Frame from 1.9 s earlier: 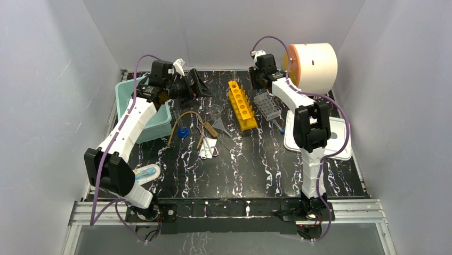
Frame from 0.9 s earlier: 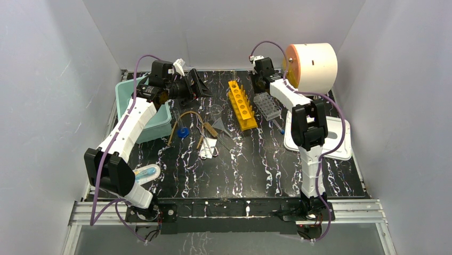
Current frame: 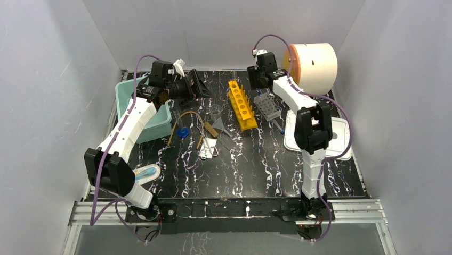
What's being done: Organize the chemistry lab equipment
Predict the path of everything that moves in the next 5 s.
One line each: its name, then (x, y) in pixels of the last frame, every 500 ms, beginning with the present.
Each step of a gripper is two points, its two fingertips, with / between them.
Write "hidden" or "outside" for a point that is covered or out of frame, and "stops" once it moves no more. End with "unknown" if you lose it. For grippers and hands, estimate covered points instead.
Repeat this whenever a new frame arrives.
blue-capped test tube: (278, 127) (278, 127) (278, 127) (278, 127) (277, 128) (276, 129) (263, 121) (250, 115) (247, 116) (246, 118) (242, 107)
robot's left gripper: (200, 104)/(213, 95) (196, 105)/(212, 97) (197, 107)/(212, 99) (197, 107)/(213, 99) (198, 107)/(213, 99) (201, 109)/(215, 101) (224, 109)/(236, 102) (239, 112)/(247, 105) (242, 113)/(245, 110) (243, 113)/(244, 112) (238, 105)/(239, 104)
robot's right gripper: (253, 86)/(263, 84) (269, 104)/(284, 101) (279, 123)/(287, 122) (276, 127)/(283, 126) (275, 129)/(279, 129) (276, 130)/(278, 130) (260, 119)/(261, 119) (246, 113)/(248, 112) (246, 116)/(247, 116) (245, 119)/(246, 118) (240, 107)/(250, 105)

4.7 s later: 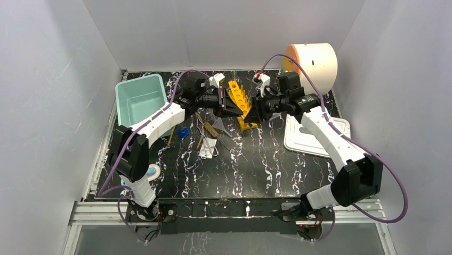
blue-capped test tube: (246, 119) (240, 99) (240, 87) (241, 85) (246, 91) (269, 94) hidden hidden hidden hidden hidden
robot's left gripper: (242, 115)/(243, 114) (235, 94)/(235, 93) (234, 83)/(235, 81) (233, 83)/(233, 81) (208, 98)/(217, 86) (198, 110)/(211, 101) stops
robot's right gripper: (244, 120)/(247, 117) (240, 98)/(249, 102) (243, 82)/(244, 88) (243, 84)/(243, 86) (254, 89)/(255, 90) (270, 98)/(272, 98) (263, 95)/(265, 94) (260, 93)/(262, 92) (260, 95)/(262, 94) stops

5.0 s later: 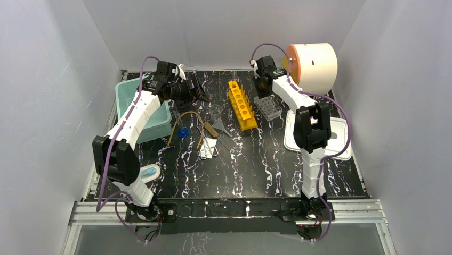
robot's left gripper: (196, 109)/(210, 101) (196, 109)/(210, 101) (196, 109)/(210, 101) (197, 109)/(210, 101) (197, 109)/(211, 101) (197, 109)/(211, 101) (197, 109)/(211, 101) (197, 110)/(210, 101) (196, 110)/(210, 101) (186, 106)/(204, 98) (171, 104)/(191, 95)
robot's right gripper: (261, 97)/(262, 97) (259, 97)/(263, 96) (257, 98)/(266, 96) (262, 104)/(265, 103) (260, 98)/(263, 97) (258, 96)/(262, 95) (261, 106)/(265, 105) (262, 98)/(263, 98) (259, 99)/(263, 98) (247, 95)/(258, 93) (220, 129)/(230, 124)

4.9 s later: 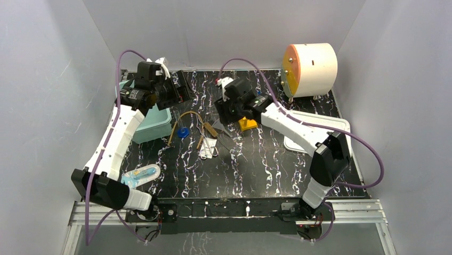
clear plastic funnel: (221, 127) hidden hidden (220, 126) (216, 107) (213, 97) (211, 92) (207, 93) (172, 88) (151, 96) (150, 109)
robot's left gripper: (176, 103)/(196, 96) (164, 105)/(183, 94) (164, 107)/(183, 96) (168, 105)/(187, 94) (179, 101)/(195, 90) (197, 101)/(206, 86) (204, 102)/(207, 91) (204, 98)/(205, 97) (157, 82)/(158, 82) (138, 106)/(138, 105) (150, 107)/(150, 106)
robot's right gripper: (222, 120)/(232, 115) (224, 134)/(231, 131) (225, 136)/(230, 133) (227, 132)/(228, 131) (219, 115)/(220, 115) (213, 104)/(213, 104) (216, 102)/(216, 102) (216, 107)/(220, 99) (219, 103)/(228, 92) (220, 108)/(229, 97) (222, 108)/(232, 98)

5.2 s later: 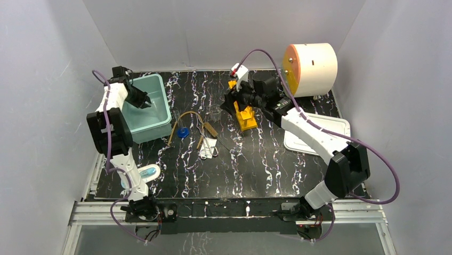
graduated cylinder with blue base: (181, 124) (181, 124) (181, 124) (181, 124) (181, 124) (190, 114) (203, 101) (210, 104) (212, 108) stops
robot's left gripper: (150, 106)/(151, 104) (147, 105)/(153, 96) (142, 91)/(155, 81) (141, 101)/(156, 91) (138, 102)/(155, 91) (140, 103)/(156, 91) (161, 95)/(178, 88) (196, 102)/(208, 102) (209, 107)/(215, 108) (215, 110)/(217, 110) (215, 110)/(218, 110)
robot's right gripper: (221, 105)/(231, 95) (215, 102)/(225, 93) (190, 119)/(199, 109) (180, 129)/(187, 120) (174, 119)/(180, 113) (176, 117)/(178, 115) (202, 88)/(205, 86) (211, 93)/(213, 92) (212, 96)/(214, 96) (210, 96)/(212, 96) (208, 92)/(209, 93)

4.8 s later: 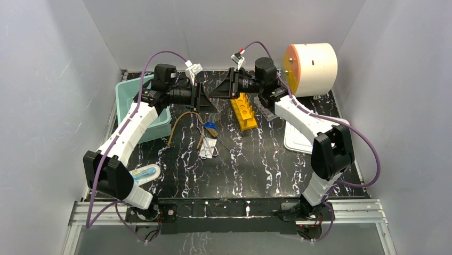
graduated cylinder with blue base: (210, 110) (209, 108) (202, 104) (166, 91) (149, 106) (144, 114) hidden hidden hidden hidden hidden
robot's left gripper: (215, 110)/(218, 111) (217, 109)/(218, 110) (212, 109)/(214, 109) (163, 93)/(167, 91) (142, 106)/(146, 105) (143, 120)/(146, 120) (137, 126)/(141, 125) (131, 125)/(144, 123) (143, 112)/(153, 108) (162, 114)/(170, 110) (162, 107)/(171, 103)
robot's right gripper: (209, 94)/(210, 95) (208, 92)/(209, 93) (210, 86)/(218, 89) (231, 74)/(241, 76) (235, 80)/(247, 82) (235, 82)/(246, 83) (235, 83)/(246, 84) (235, 89)/(248, 88) (217, 110)/(230, 104) (217, 117)/(230, 111) (215, 119)/(228, 114)

